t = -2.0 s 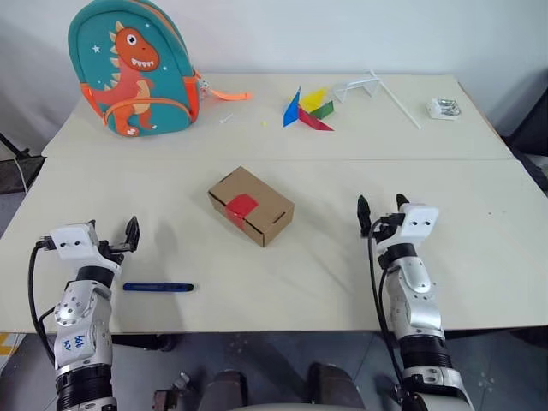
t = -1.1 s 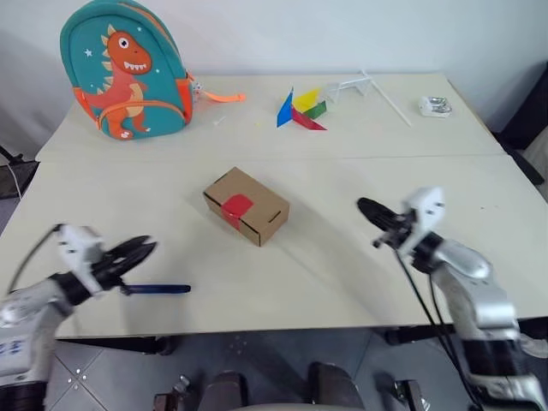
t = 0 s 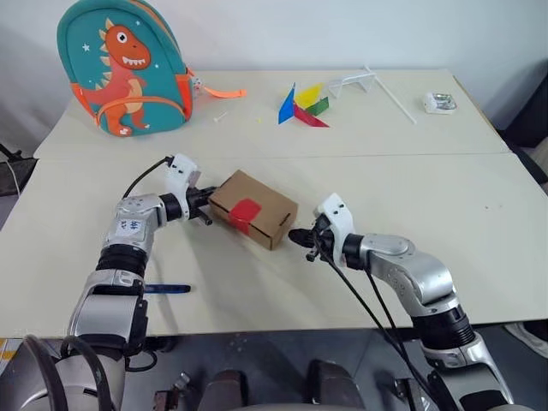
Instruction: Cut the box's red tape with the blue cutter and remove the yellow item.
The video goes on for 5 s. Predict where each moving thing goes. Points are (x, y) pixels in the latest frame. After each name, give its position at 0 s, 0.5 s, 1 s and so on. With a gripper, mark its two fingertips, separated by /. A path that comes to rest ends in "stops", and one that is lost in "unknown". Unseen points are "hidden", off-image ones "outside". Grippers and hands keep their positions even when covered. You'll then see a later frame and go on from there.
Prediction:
cardboard box with red tape: (253, 210) (277, 226) (279, 230) (281, 232) (284, 233) stops
left gripper: (218, 187)/(220, 192) (235, 239)/(238, 242) (216, 205)/(218, 208) (233, 222)/(235, 226) (245, 235)/(247, 240) (233, 240)/(236, 244) (222, 244)/(224, 247) (91, 253)/(109, 284) (123, 265)/(129, 305) (144, 270)/(146, 303) (157, 277)/(157, 298)
right gripper: (288, 235)/(290, 231) (312, 206)/(314, 203) (341, 207)/(343, 203) (323, 225)/(325, 221) (313, 229)/(316, 225) (313, 218)/(316, 212) (313, 206)/(316, 200) (311, 276)/(315, 218) (310, 300)/(310, 236) stops

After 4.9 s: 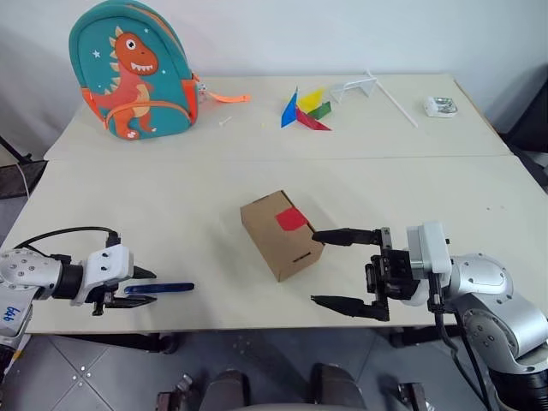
blue cutter: (158, 287) (159, 286) (215, 288) (278, 293) (290, 294) (292, 293) (291, 293) (290, 293) (289, 294) (289, 294) (297, 289)
left gripper: (157, 277)/(158, 299) (157, 281)/(157, 293) (212, 284)/(211, 292) (276, 289)/(274, 297) (289, 290)/(286, 298) (289, 290)/(287, 298) (288, 289)/(285, 298) (286, 289)/(284, 298) (285, 290)/(283, 298) (285, 290)/(283, 298) (292, 284)/(289, 293)
right gripper: (311, 297)/(312, 236) (311, 295)/(312, 234) (337, 297)/(341, 244) (359, 303)/(363, 277) (335, 294)/(337, 288) (316, 294)/(317, 291) (300, 294)/(301, 290) (286, 298)/(288, 293) (292, 293)/(294, 288) (291, 294)/(292, 290) (299, 299)/(300, 291)

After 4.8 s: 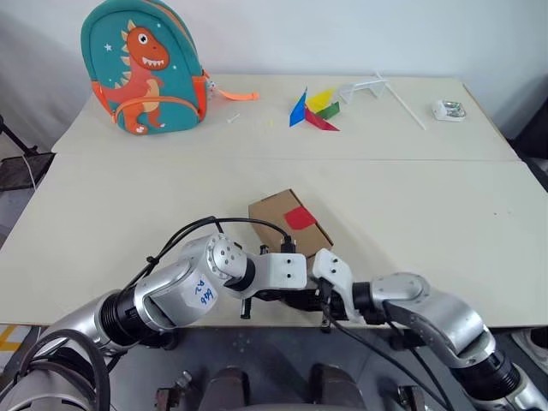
blue cutter: (289, 294) (308, 282) (328, 270) (337, 259) (340, 258) (340, 258) (339, 255) (338, 251) (355, 238) (381, 231) (378, 220)
left gripper: (285, 290)/(283, 298) (303, 275)/(299, 285) (321, 261)/(316, 272) (329, 250)/(325, 259) (332, 250)/(328, 259) (331, 249)/(327, 259) (334, 236)/(328, 261) (338, 223)/(329, 263) (295, 211)/(291, 261) (259, 210)/(260, 238) (276, 210)/(276, 213)
right gripper: (279, 298)/(281, 293) (328, 301)/(329, 288) (376, 303)/(378, 283) (354, 268)/(357, 255) (320, 254)/(322, 248) (320, 255)/(323, 251) (321, 253)/(324, 249) (323, 250)/(325, 246) (346, 240)/(349, 236) (375, 234)/(378, 229) (372, 223)/(375, 218)

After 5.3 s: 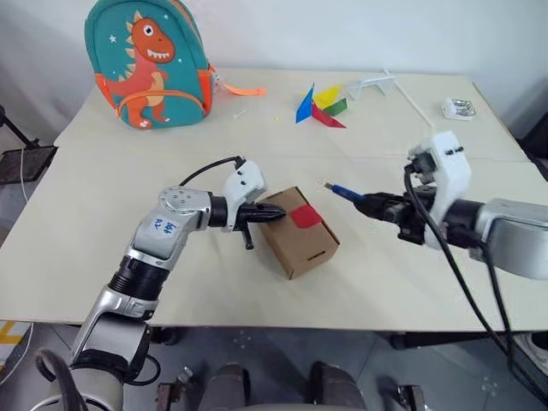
blue cutter: (357, 199) (341, 200) (332, 207) (330, 214) (330, 215) (332, 219) (342, 232) (351, 246) (386, 250) (440, 253) (466, 266)
right gripper: (353, 203)/(356, 198) (335, 204)/(338, 198) (325, 211)/(329, 206) (325, 217)/(328, 212) (325, 219)/(328, 213) (326, 223)/(330, 217) (335, 236)/(338, 230) (343, 249)/(347, 243) (379, 253)/(384, 247) (434, 257)/(439, 251) (452, 261)/(474, 253)

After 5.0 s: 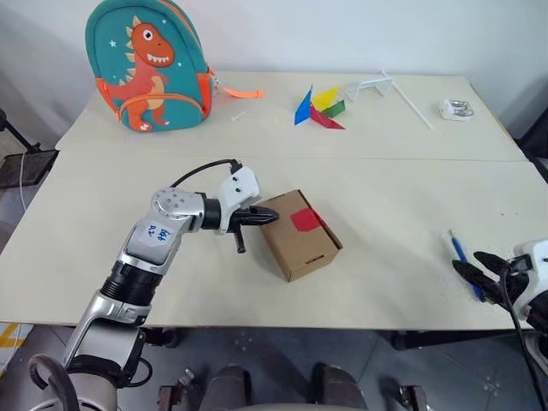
cardboard box with red tape: (298, 235) (290, 235) (295, 237) (283, 244) (287, 245) (289, 246) stops
left gripper: (279, 214)/(279, 218) (254, 221)/(254, 224) (253, 247)/(253, 250) (257, 244)/(257, 247) (249, 256)/(249, 259) (238, 253)/(238, 257) (256, 244)/(256, 247) (274, 234)/(274, 238) (282, 231)/(282, 234) (289, 233)/(289, 236) (290, 233)/(290, 236)
right gripper: (452, 261)/(474, 253) (431, 232)/(450, 219) (331, 241)/(333, 237) (313, 271)/(314, 266) (336, 265)/(337, 261) (359, 260)/(361, 255) (341, 252)/(343, 248) (323, 244)/(325, 240) (317, 241)/(319, 238) (315, 242)/(316, 239) (321, 244)/(323, 240)

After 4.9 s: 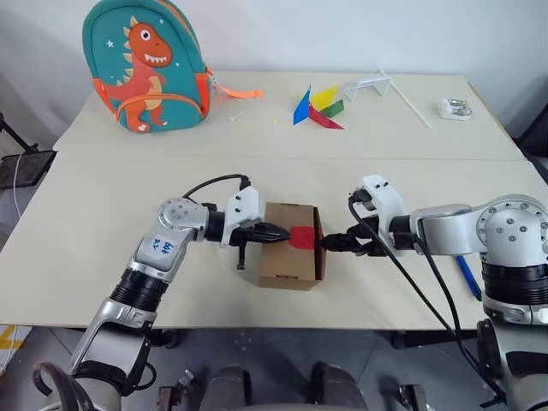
left gripper: (290, 233)/(290, 236) (289, 233)/(289, 236) (287, 234)/(287, 237) (283, 234)/(283, 238) (278, 235)/(278, 238) stops
right gripper: (320, 244)/(322, 241) (326, 243)/(328, 239) (341, 232)/(342, 229) (329, 238)/(330, 236) (313, 239)/(315, 236) (298, 242)/(300, 239) (300, 244)/(302, 241) (303, 243)/(304, 239) (311, 245)/(313, 242) (315, 248)/(317, 245) (314, 250)/(316, 247)

